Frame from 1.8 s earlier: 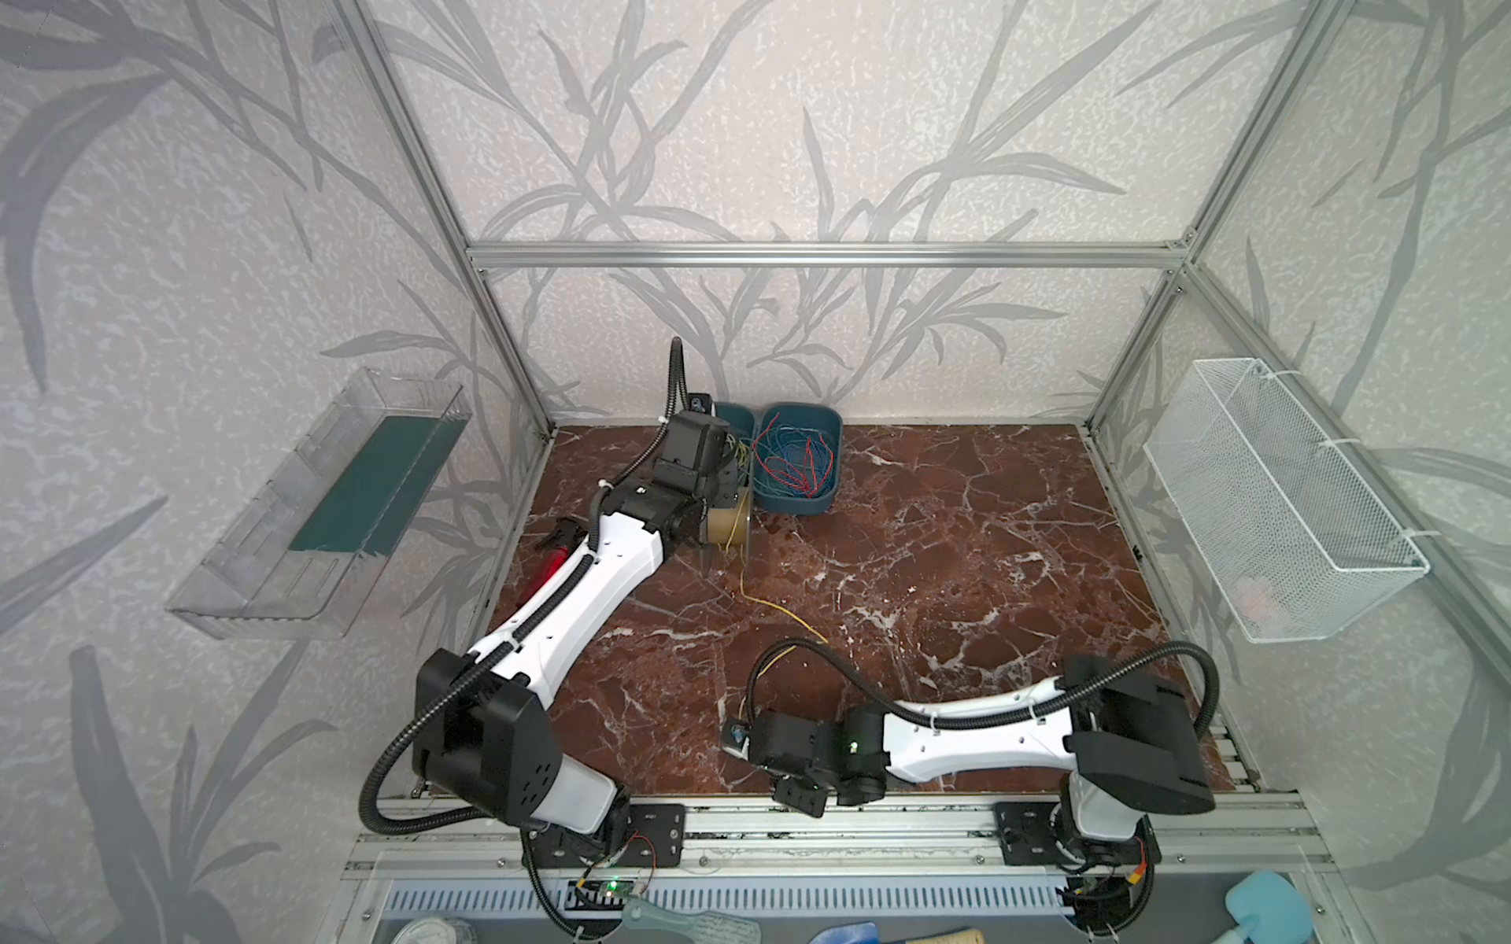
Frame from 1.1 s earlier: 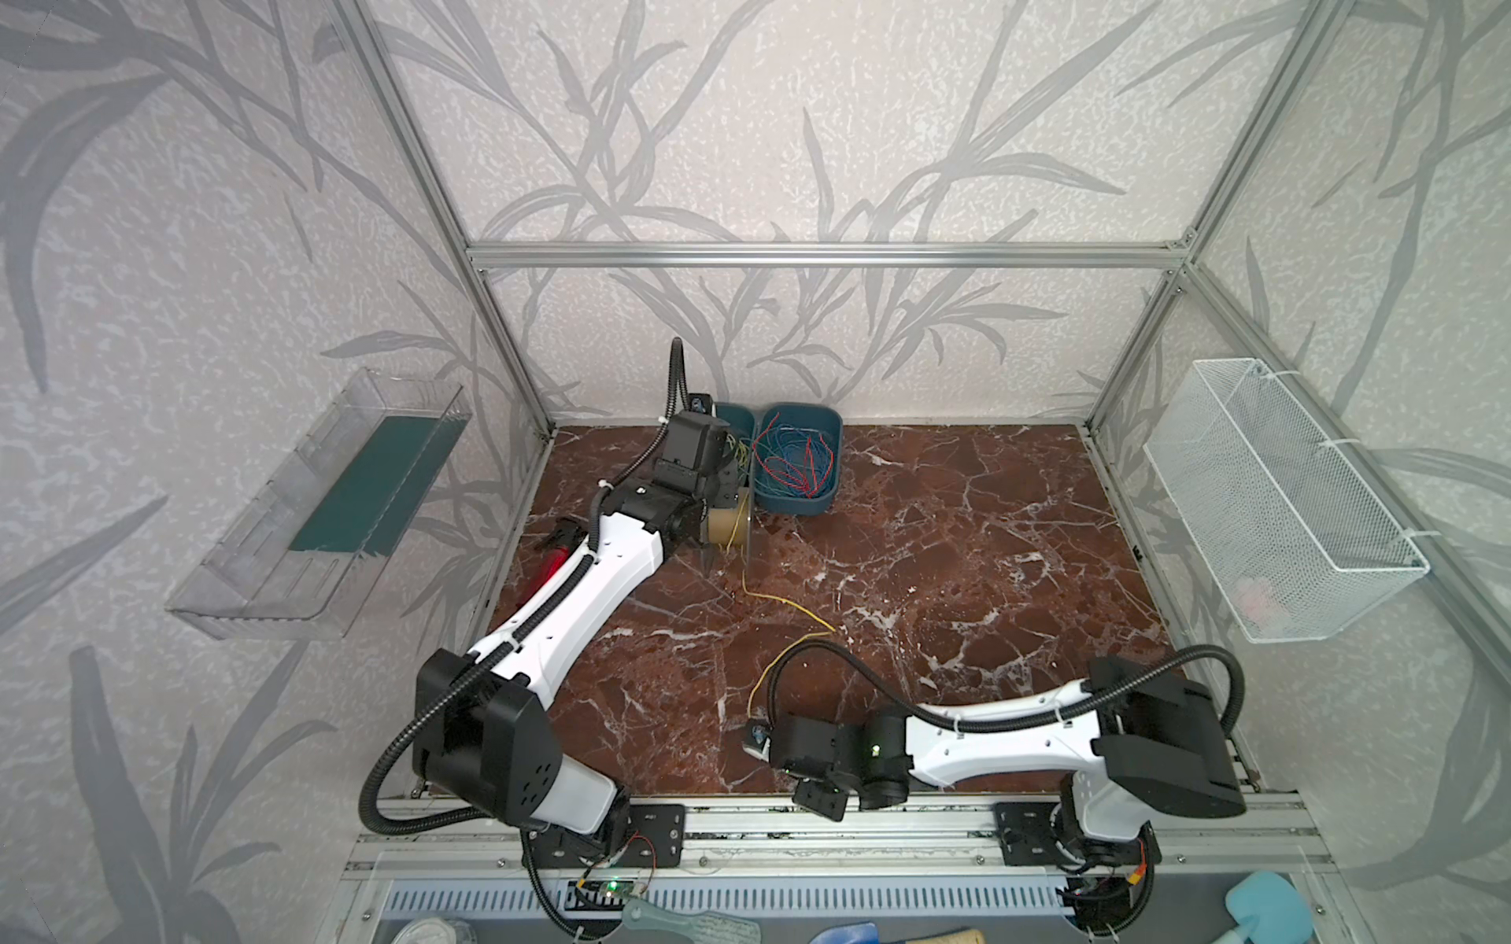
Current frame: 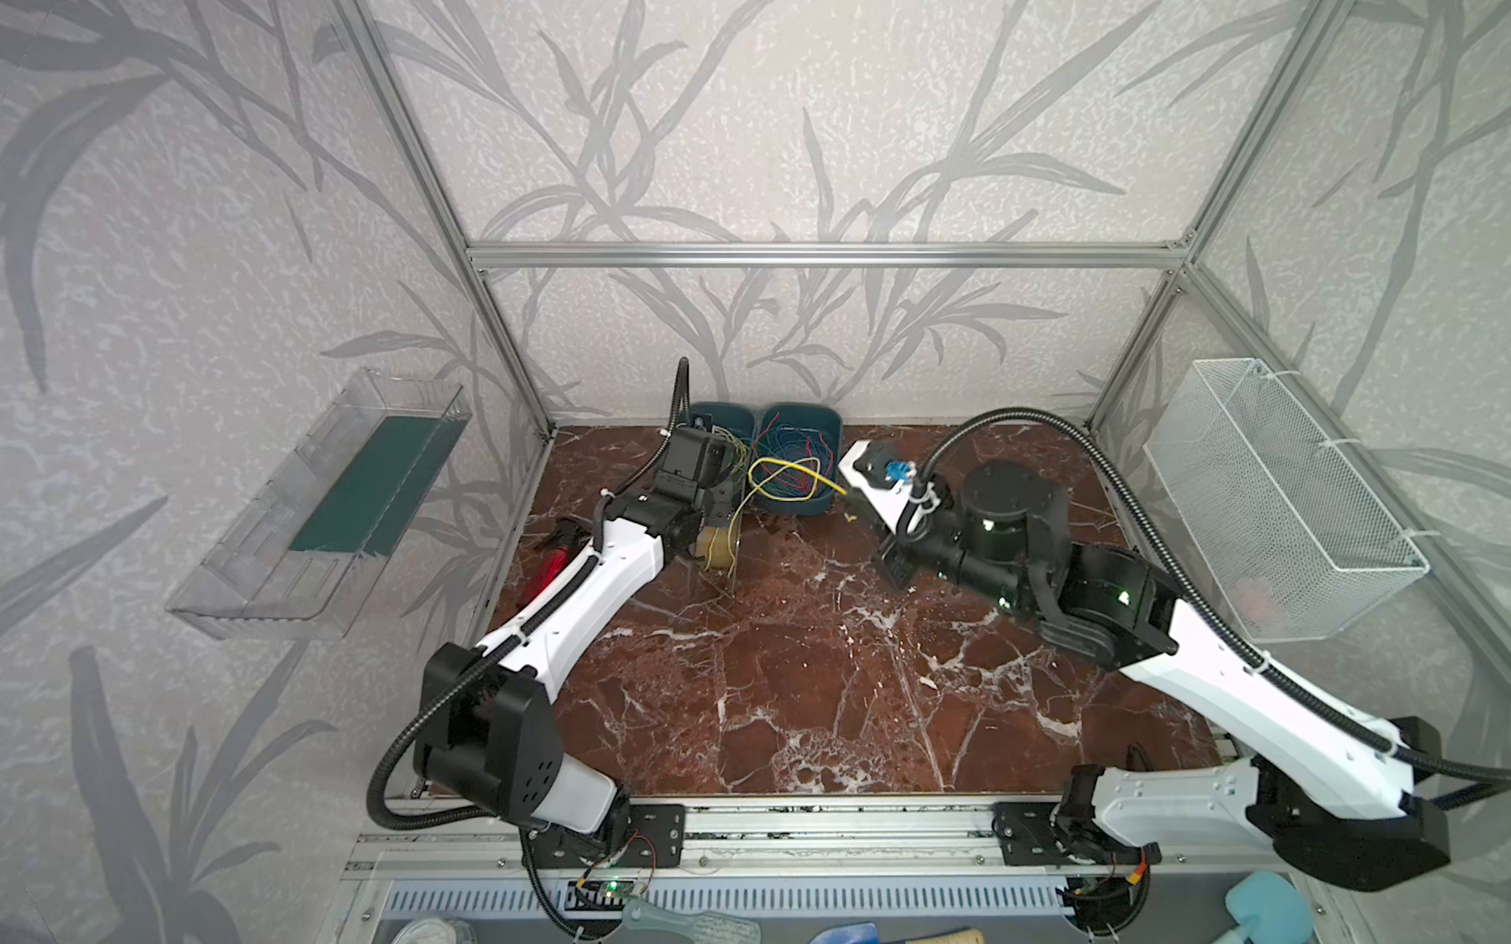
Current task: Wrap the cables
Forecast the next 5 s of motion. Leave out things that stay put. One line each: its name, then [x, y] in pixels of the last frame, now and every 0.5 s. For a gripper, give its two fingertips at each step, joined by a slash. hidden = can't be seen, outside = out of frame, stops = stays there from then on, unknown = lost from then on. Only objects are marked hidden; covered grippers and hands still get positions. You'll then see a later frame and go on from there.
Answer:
grey cable spool: [715, 540] [715, 570] [721, 559] [731, 500] [723, 435] [696, 411] [700, 424] [719, 451] [737, 500] [739, 557] [748, 562]
yellow cable: [758, 496] [781, 483] [792, 481] [782, 484] [753, 466] [741, 478] [742, 500] [754, 499] [760, 491] [763, 522] [781, 529]
robot's left gripper: [701, 488]/[703, 489] [707, 521]/[709, 522] [703, 523]/[705, 523] [703, 437]/[705, 438] [680, 376]/[681, 376] [652, 356]/[654, 356] [658, 359]/[660, 359] [678, 377]/[680, 377] [722, 427]/[724, 427] [743, 485]/[745, 485] [741, 500]/[743, 502]
robot's right gripper: [841, 497]/[843, 494] [900, 367]/[902, 366] [943, 386]/[945, 385] [924, 470]/[926, 470] [862, 559]/[863, 558] [842, 609]/[843, 608] [815, 689]/[816, 687] [823, 628]/[824, 626] [849, 523]/[851, 521] [874, 453]/[875, 451] [898, 458]/[899, 457]

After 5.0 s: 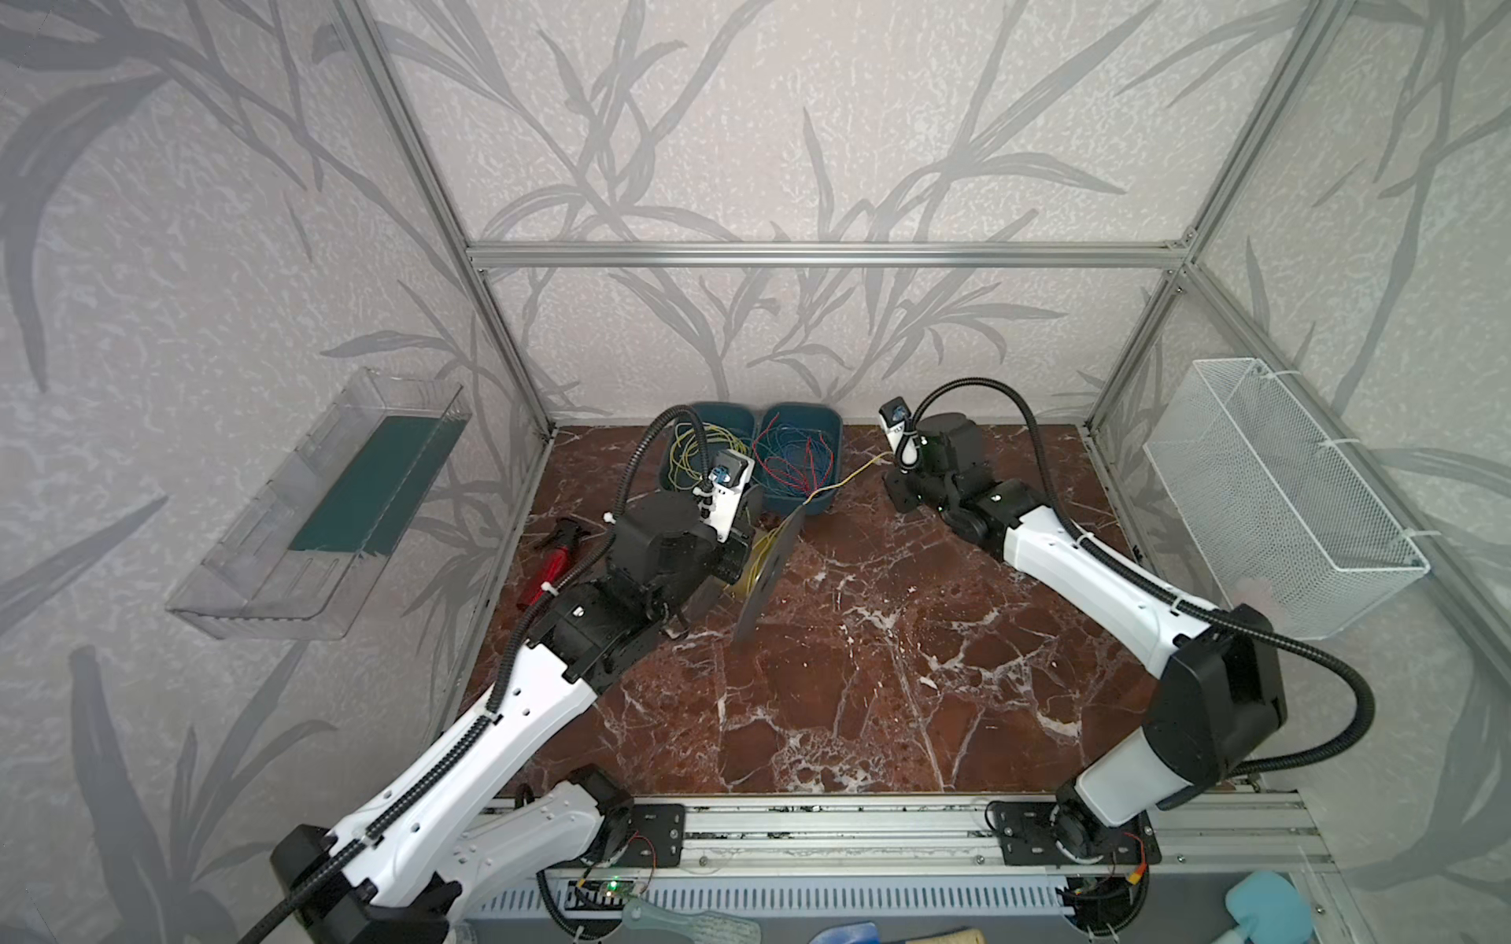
grey cable spool: [748, 562] [753, 529] [753, 491] [767, 507] [774, 533] [758, 588] stops
yellow cable: [781, 529] [763, 524] [760, 503] [765, 524] [772, 550] [767, 602] stops
robot's left gripper: [741, 500]/[743, 502] [736, 458]/[737, 458] [717, 430]/[719, 430] [720, 452]/[722, 451] [737, 473]/[739, 473] [746, 527]/[748, 528] [752, 523]/[754, 523] stops
robot's right gripper: [898, 458]/[899, 457] [870, 527]/[871, 526] [827, 581]/[828, 580] [810, 608]/[811, 607] [809, 631]/[811, 630] [806, 684]/[807, 683] [807, 700]/[816, 691] [812, 700]/[817, 696] [815, 704]/[816, 703] [833, 722]/[834, 721] [839, 700]/[854, 683]

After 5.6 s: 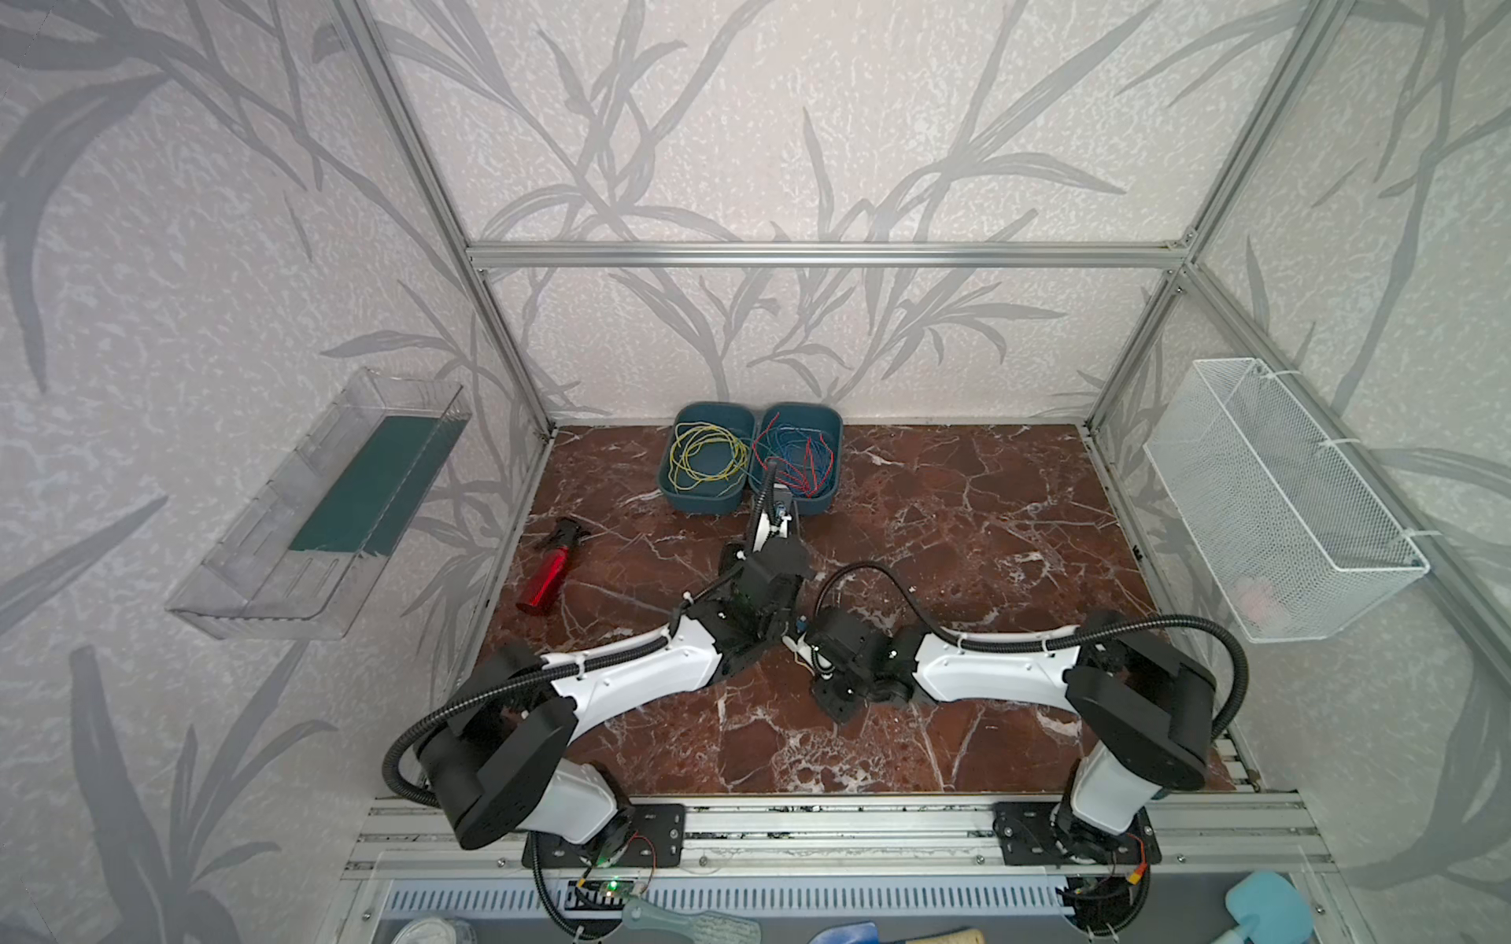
robot's right gripper: [816, 695]/[825, 684] [814, 688]/[816, 686] [835, 700]/[836, 699] [845, 724]/[846, 723] [823, 696]/[824, 695] [837, 652]/[838, 651] [813, 608]/[815, 607] [808, 571]/[809, 570] [807, 538]/[808, 537] [809, 505]/[810, 505] [847, 606]/[861, 600]

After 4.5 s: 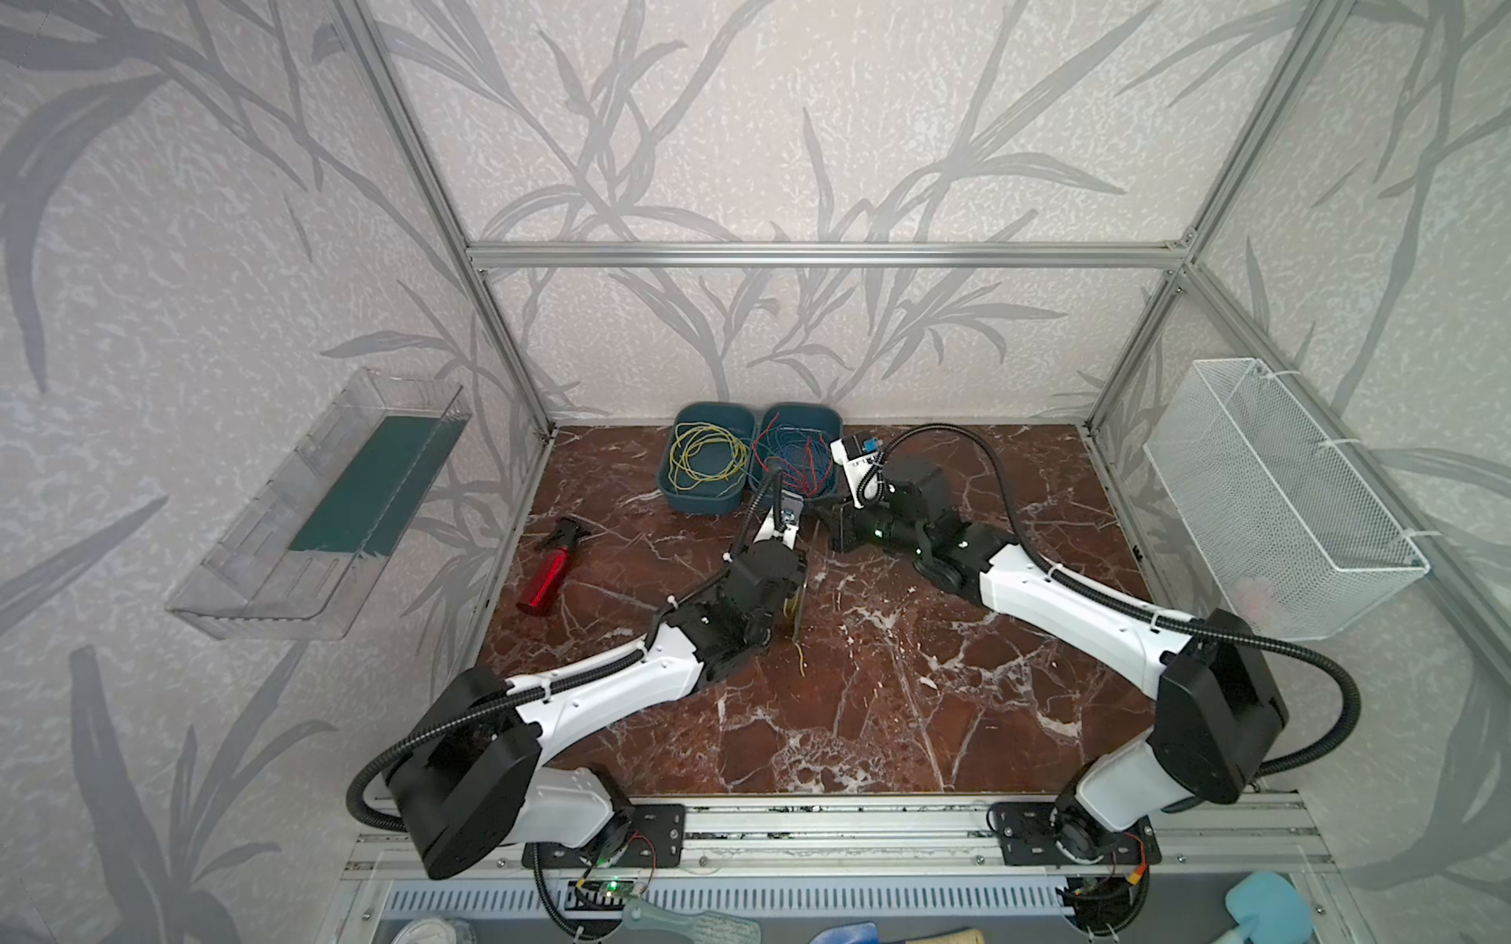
robot's right gripper: [809, 505]/[810, 505] [847, 607]/[861, 600] [835, 664]/[853, 651] [824, 668]/[840, 654] [819, 654]/[827, 648] [823, 658]/[824, 657] [830, 678]/[830, 677] [833, 710]/[834, 708] [832, 671]/[833, 670] [824, 594]/[825, 593] [824, 543]/[826, 542]

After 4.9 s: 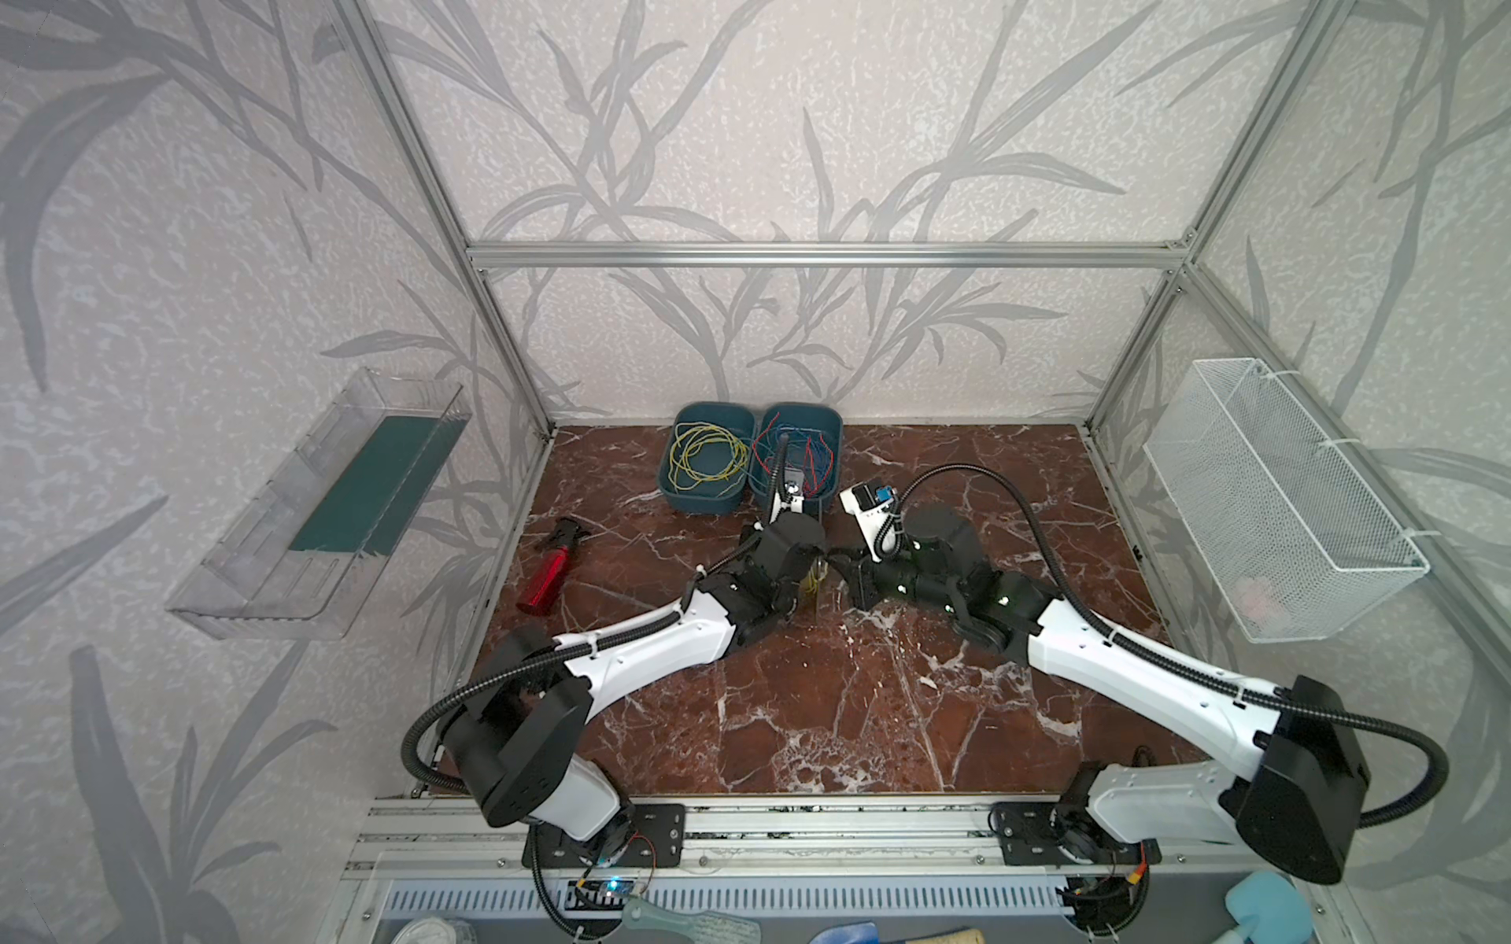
grey cable spool: [786, 578] [789, 581] [789, 585] [791, 590] [796, 590] [803, 592] [807, 604] [798, 604] [798, 569] [818, 584] [829, 595]
yellow cable: [798, 583] [798, 585] [793, 595] [791, 604] [796, 602] [803, 602] [805, 609] [793, 607] [785, 573] [816, 592] [830, 604]
robot's left gripper: [779, 509]/[781, 510] [782, 513]/[784, 514] [783, 523]/[784, 524] [784, 533]/[786, 533] [791, 530]/[792, 531] [796, 540]/[797, 540] [791, 554]/[792, 555] [776, 547]/[778, 548] [762, 523]/[763, 523] [768, 540]/[769, 539] [772, 565]/[773, 565]
robot's right gripper: [826, 551]/[827, 551] [818, 509]/[820, 509] [818, 501]/[819, 501] [832, 495]/[833, 495] [855, 533]/[862, 532] [873, 548]/[892, 548] [893, 541]/[912, 546] [905, 539]/[924, 544] stops

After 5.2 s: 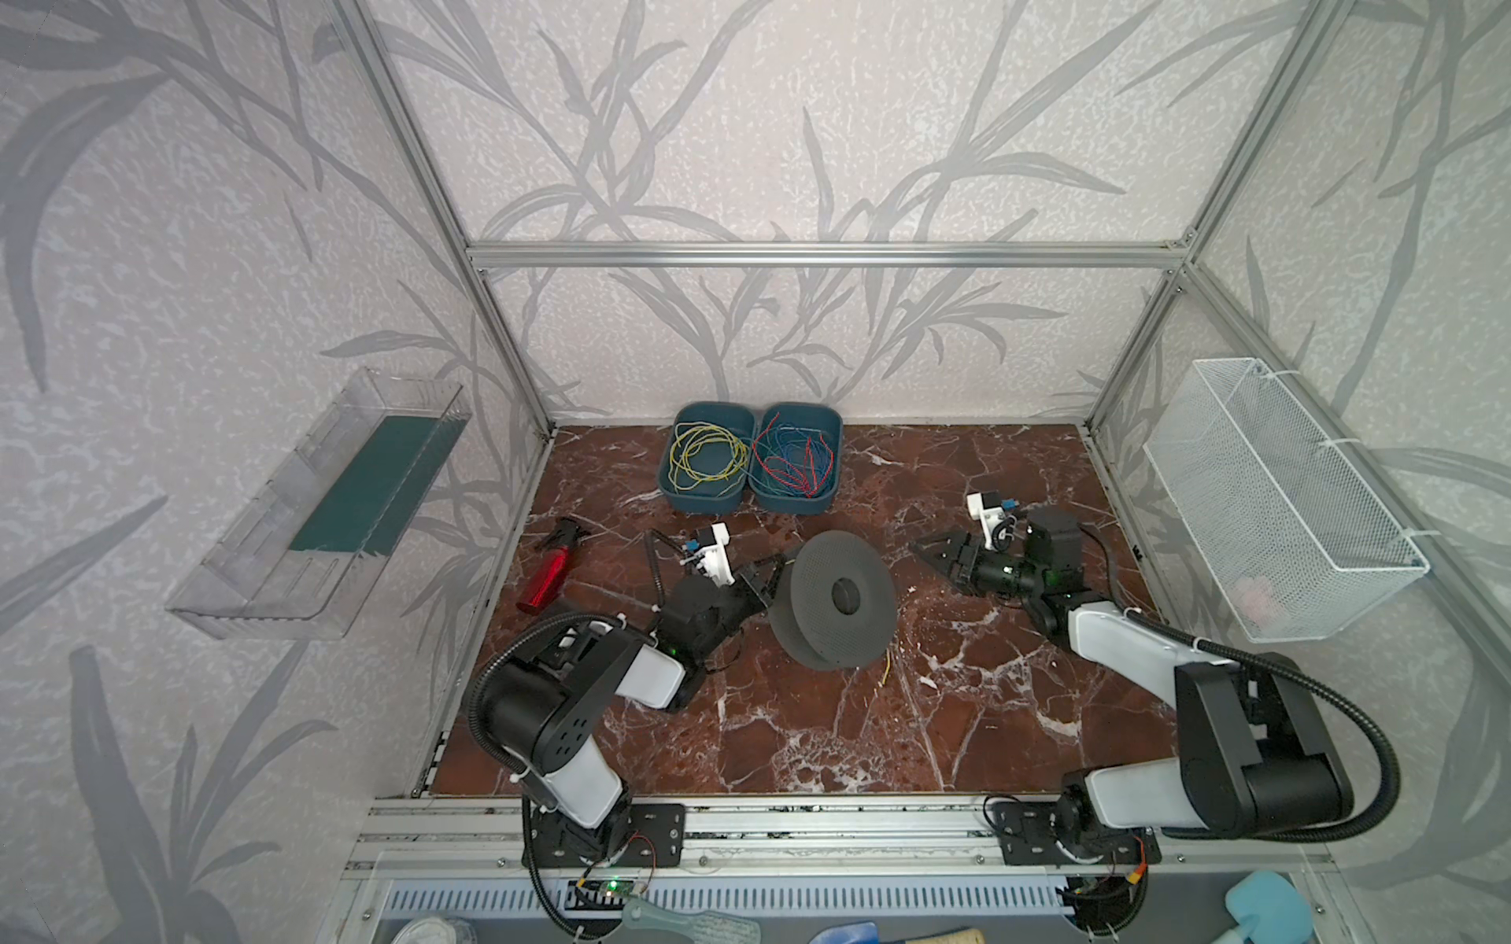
robot's left gripper: [783, 559]/[783, 558] [778, 559]/[779, 559] [757, 571]/[761, 568] [731, 579]/[754, 568] [719, 551]/[748, 543] [725, 565]/[754, 558] [722, 564]/[751, 559] [658, 543]/[717, 530] [610, 572]/[675, 570] [595, 576]/[655, 571] [586, 550]/[643, 540]
robot's right gripper: [911, 544]/[924, 559] [912, 549]/[927, 564] [914, 551]/[931, 565] [919, 546]/[937, 559] [903, 576]/[921, 581] [890, 632]/[904, 634] [887, 629]/[904, 631] [919, 586]/[965, 589] [917, 538]/[973, 511] [963, 573]/[1020, 554] [962, 557]/[1017, 548]

